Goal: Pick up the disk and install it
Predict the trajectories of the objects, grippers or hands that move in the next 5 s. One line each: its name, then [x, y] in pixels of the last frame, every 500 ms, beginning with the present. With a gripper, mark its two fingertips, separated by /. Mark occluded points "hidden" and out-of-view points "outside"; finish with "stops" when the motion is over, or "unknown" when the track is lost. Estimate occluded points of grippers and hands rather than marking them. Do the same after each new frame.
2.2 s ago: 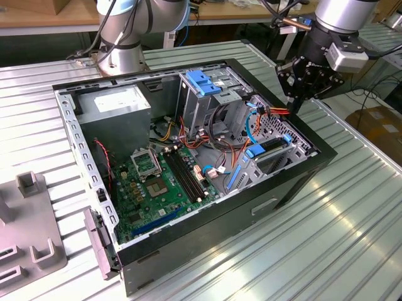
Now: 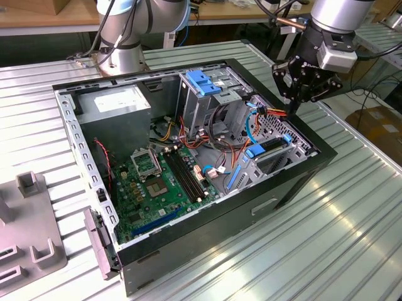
black SATA power connector: [289, 114] [289, 115] [289, 115] [288, 115] [287, 116] [286, 117] [285, 117] [284, 118] stops

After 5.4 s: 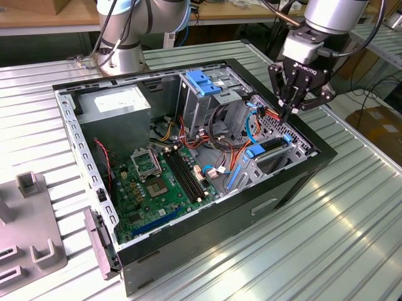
black SATA power connector: [281, 119] [280, 120] [278, 121] [278, 122] [278, 122] [277, 122] [278, 124] [277, 127] [276, 129] stops
gripper: [284, 116]/[286, 117] [281, 117]/[284, 118] [281, 117]/[283, 119] [280, 118]/[283, 120] [280, 119]/[283, 120] [280, 118]/[282, 120] [281, 120]/[284, 122] [279, 123]/[282, 125] [279, 125]/[281, 127] [279, 126]/[281, 128] [280, 128]/[282, 130]

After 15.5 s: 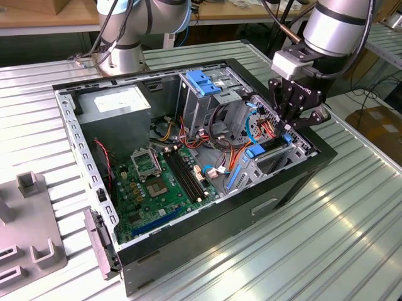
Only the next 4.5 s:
gripper: [280, 132]/[281, 132] [280, 132]/[280, 132] [280, 132]/[281, 132] [280, 132]/[281, 132] [281, 131]/[281, 131] [283, 127]/[283, 127] [286, 123]/[286, 123] [285, 122]/[286, 122] [281, 114]/[282, 115] [276, 110]/[276, 111]

